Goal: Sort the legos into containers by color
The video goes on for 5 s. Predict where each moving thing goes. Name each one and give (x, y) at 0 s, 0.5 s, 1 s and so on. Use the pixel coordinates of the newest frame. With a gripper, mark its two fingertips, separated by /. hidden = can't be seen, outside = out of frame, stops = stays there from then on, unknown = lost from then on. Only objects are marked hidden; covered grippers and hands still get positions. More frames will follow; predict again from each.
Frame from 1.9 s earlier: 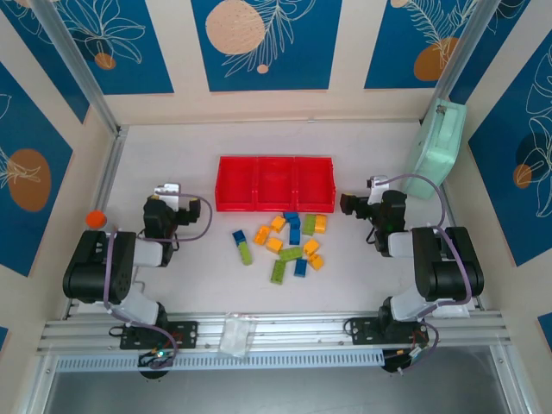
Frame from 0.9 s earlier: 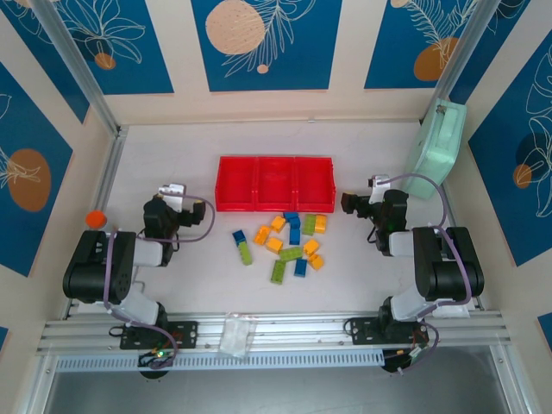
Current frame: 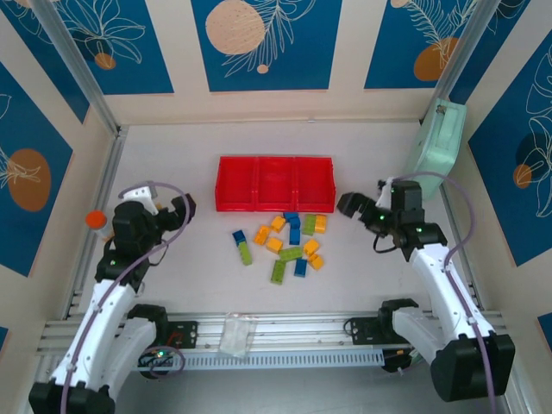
robot's left gripper: (162, 205)/(188, 196) (166, 248)/(190, 234) (174, 240)/(200, 230) (184, 240)/(208, 232) (183, 239)/(207, 232) (181, 238)/(206, 232) (180, 237)/(205, 232) (180, 237)/(205, 232) (180, 237)/(205, 232) (184, 235)/(206, 231) (184, 235)/(206, 232)
robot's right gripper: (341, 203)/(364, 216) (321, 267)/(346, 278) (320, 264)/(342, 276) (312, 258)/(334, 268) (325, 257)/(343, 262) (313, 251)/(340, 249) (309, 263)/(328, 238) (319, 280)/(332, 253) (315, 274)/(328, 251) (318, 273)/(327, 258) (326, 266)/(330, 258)

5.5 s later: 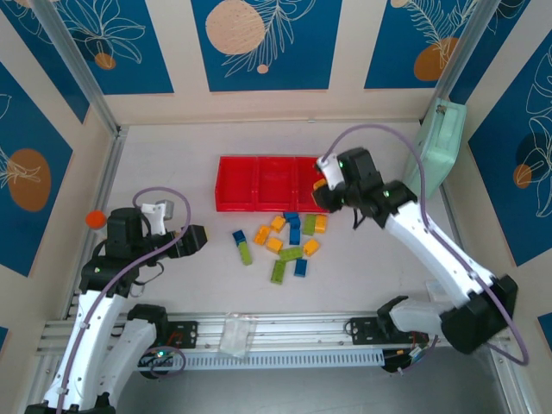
orange lego brick: (317, 197) hidden (304, 190) (304, 190) (304, 190) (304, 190) (304, 190) (304, 190) (304, 190) (304, 190) (307, 195)
orange lego brick: (310, 247) (310, 247) (310, 247) (310, 247) (310, 247) (310, 247) (311, 249) hidden (310, 162) (313, 167) (314, 179)
robot's right gripper: (319, 194)/(328, 189) (310, 176)/(319, 176) (303, 181)/(320, 180) (310, 199)/(337, 205) (309, 236)/(332, 248) (304, 237)/(323, 247) (308, 241)/(321, 246) (314, 228)/(323, 230) (310, 162)/(319, 163) (308, 161)/(319, 162) (303, 168)/(327, 170)

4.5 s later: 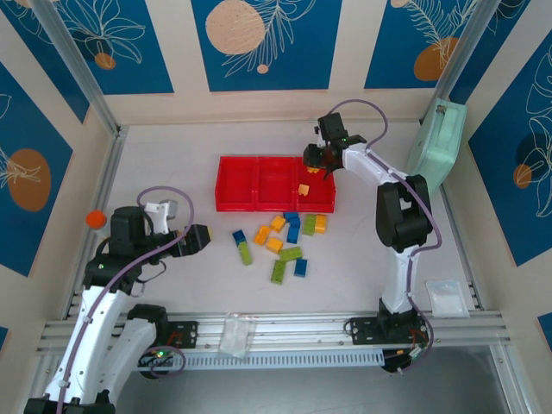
orange lego brick: (314, 167) (314, 179) stops
orange lego brick: (321, 223) (321, 223) (321, 223) (321, 223) (322, 224) (336, 229) (336, 229) (336, 229) hidden hidden (309, 179)
robot's right gripper: (308, 161)/(319, 162) (302, 168)/(326, 170) (322, 217)/(345, 224) (319, 222)/(337, 226) (320, 221)/(333, 223) (338, 228)/(352, 232) (326, 228)/(347, 233) (329, 233)/(342, 235) (324, 228)/(332, 229) (305, 179)/(313, 179) (305, 182)/(314, 183)

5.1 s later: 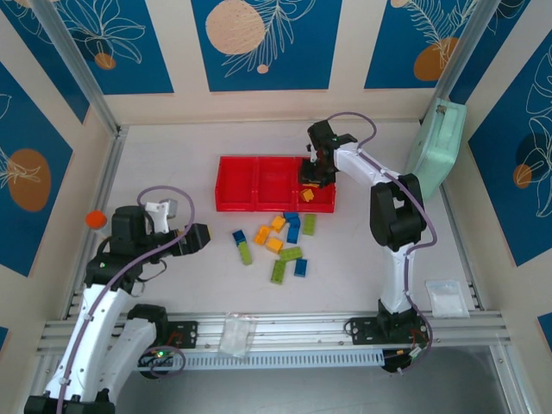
green lego brick: (309, 224) (309, 224) (309, 224) (309, 224) (309, 224) (309, 208) (309, 192) (295, 178) (272, 174) (271, 179) (270, 181)
robot's left gripper: (187, 234)/(210, 231) (187, 234)/(210, 231) (187, 234)/(210, 231) (187, 234)/(210, 231) (187, 234)/(210, 231) (187, 234)/(210, 231) (189, 233)/(210, 232) (198, 232)/(215, 238) (196, 232)/(214, 239) stops
robot's right gripper: (304, 182)/(315, 183) (296, 181)/(319, 182) (300, 210)/(324, 213) (302, 224)/(320, 227) (305, 227)/(320, 228) (312, 229)/(325, 230) (318, 227)/(328, 227) (289, 178)/(297, 178) (269, 179)/(277, 179) (267, 181)/(279, 180) (259, 179)/(284, 177)

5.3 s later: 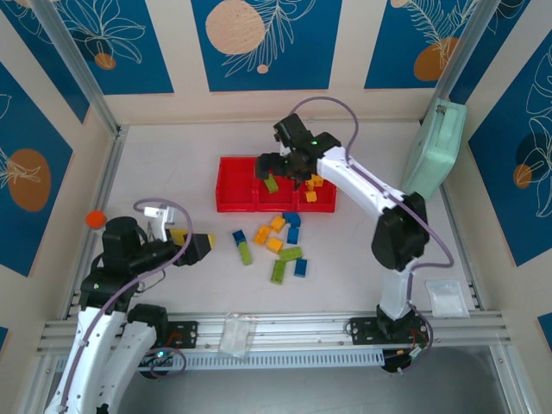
blue lego brick: (300, 267) (300, 267) (300, 267) (300, 267) hidden hidden hidden hidden (235, 192) stops
robot's right gripper: (263, 174)/(292, 174) (293, 228)/(321, 231) (298, 268)/(325, 271) (295, 272)/(313, 271) (300, 271)/(309, 271) (283, 231)/(293, 230) (239, 193)/(247, 192) (230, 188)/(238, 188) (223, 190)/(239, 190) (220, 183)/(241, 181) (267, 212)/(291, 213)

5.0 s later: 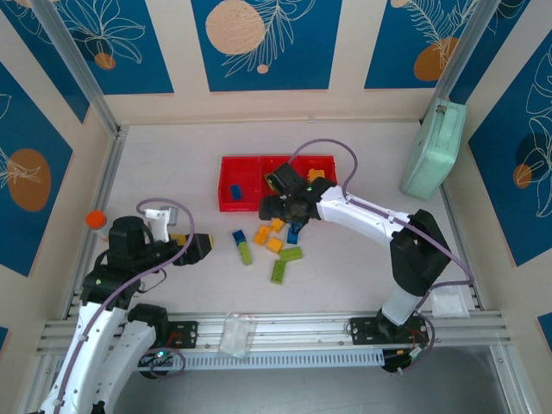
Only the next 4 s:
blue lego brick: (292, 235) (292, 235) (292, 235) (292, 235) (293, 236) (293, 235) (282, 222) (259, 195) (235, 175)
robot's right gripper: (268, 212)/(292, 214) (289, 223)/(311, 227) (288, 231)/(308, 233) (289, 229)/(302, 229) (289, 228)/(301, 228) (290, 229)/(301, 229) (285, 222)/(294, 221) (242, 174)/(251, 174) (232, 170)/(240, 170)

